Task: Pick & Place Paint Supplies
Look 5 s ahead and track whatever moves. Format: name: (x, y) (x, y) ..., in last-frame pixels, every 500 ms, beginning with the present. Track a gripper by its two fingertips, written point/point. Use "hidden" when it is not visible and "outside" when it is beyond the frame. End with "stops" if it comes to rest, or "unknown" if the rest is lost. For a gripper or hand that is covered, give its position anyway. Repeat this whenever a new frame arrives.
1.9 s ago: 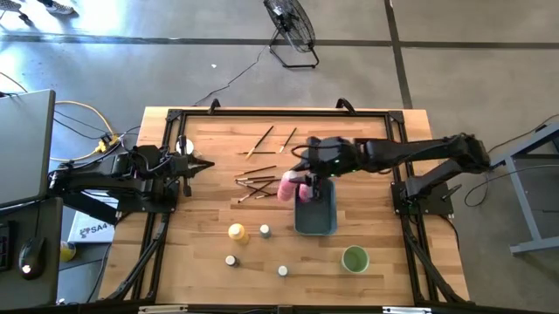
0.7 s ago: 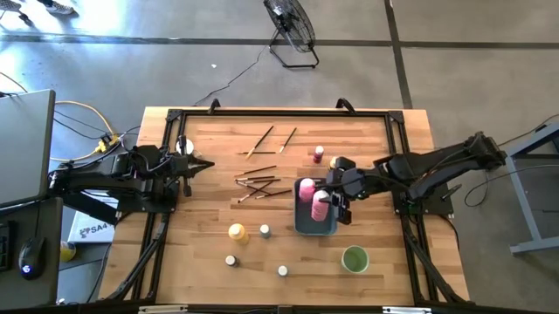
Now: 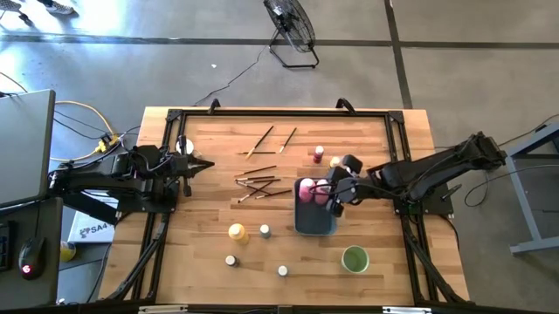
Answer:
robot's right gripper: (322, 187)/(324, 181) (321, 183)/(324, 177) (320, 188)/(324, 181) (320, 187)/(324, 178) (319, 190)/(326, 174) (321, 195)/(327, 178) (335, 190)/(339, 173) (340, 196)/(342, 183) (341, 193)/(342, 184) stops

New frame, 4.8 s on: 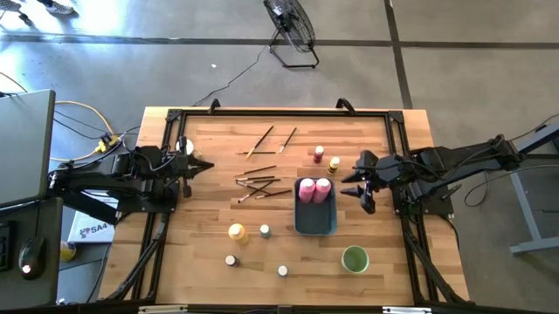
robot's left gripper: (215, 166)/(215, 166) (215, 169)/(215, 169) (215, 179)/(215, 179) (214, 185)/(214, 185) (220, 189)/(220, 189) (233, 186)/(233, 186) (233, 190)/(233, 190) (228, 216)/(228, 216) (229, 220)/(229, 220) (228, 227)/(228, 227) (225, 232)/(225, 232)
robot's right gripper: (340, 191)/(341, 182) (335, 183)/(336, 174) (326, 185)/(327, 175) (313, 187)/(313, 177) (303, 191)/(303, 181) (297, 194)/(298, 184) stops

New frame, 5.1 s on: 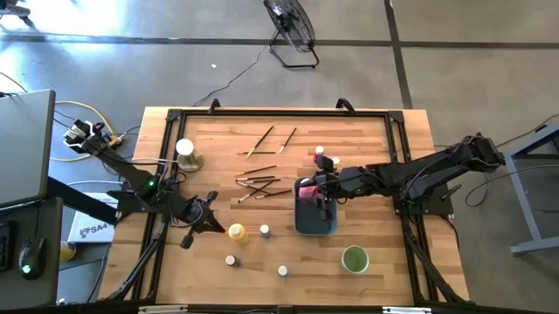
robot's left gripper: (225, 232)/(225, 233) (225, 232)/(225, 232) (227, 231)/(226, 231) (227, 231)/(227, 231) (226, 230)/(226, 231) (232, 227)/(231, 227) (238, 220)/(238, 221) (250, 202)/(250, 202) (257, 204)/(257, 205) (264, 208)/(264, 209) (266, 210)/(266, 210)
robot's right gripper: (298, 198)/(298, 187) (298, 198)/(298, 187) (298, 198)/(298, 187) (298, 198)/(298, 187) (298, 198)/(298, 187) (298, 198)/(298, 187) (298, 197)/(298, 186) (301, 189)/(302, 179) (303, 184)/(305, 174) (307, 178)/(310, 169) (306, 179)/(309, 169)

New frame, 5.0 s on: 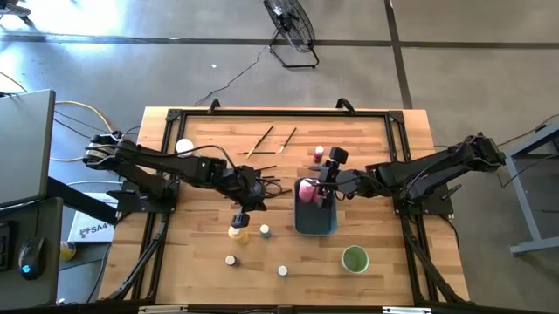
robot's left gripper: (266, 210)/(266, 210) (266, 210)/(266, 211) (267, 216)/(267, 217) (270, 219)/(270, 219) (271, 224)/(271, 224) (268, 224)/(267, 229) (269, 221)/(266, 232) (266, 224)/(263, 235) (267, 225)/(265, 235) (267, 224)/(266, 233) (269, 220)/(268, 228)
robot's right gripper: (306, 179)/(309, 169) (319, 197)/(320, 186) (319, 199)/(320, 188) (318, 193)/(319, 182) stops

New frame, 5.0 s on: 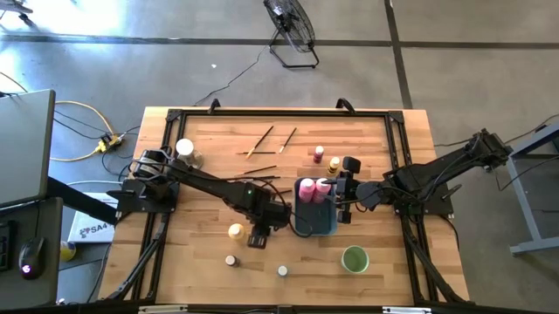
robot's left gripper: (269, 220)/(268, 228) (271, 213)/(270, 221) (274, 199)/(273, 207) (275, 189)/(275, 197) (276, 190)/(276, 197) (278, 190)/(278, 198) (278, 187)/(278, 195) (278, 186)/(279, 197) (279, 184)/(279, 199) (285, 181)/(284, 196) (285, 165)/(284, 182)

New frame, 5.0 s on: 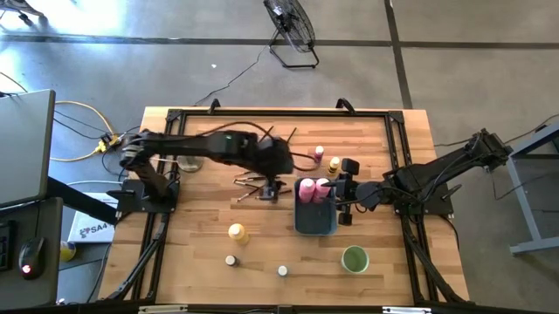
robot's left gripper: (285, 165)/(284, 182) (260, 196)/(253, 215) (238, 222)/(229, 239) (240, 225)/(232, 242) (241, 225)/(233, 242) (245, 226)/(238, 243) (245, 220)/(241, 238) stops

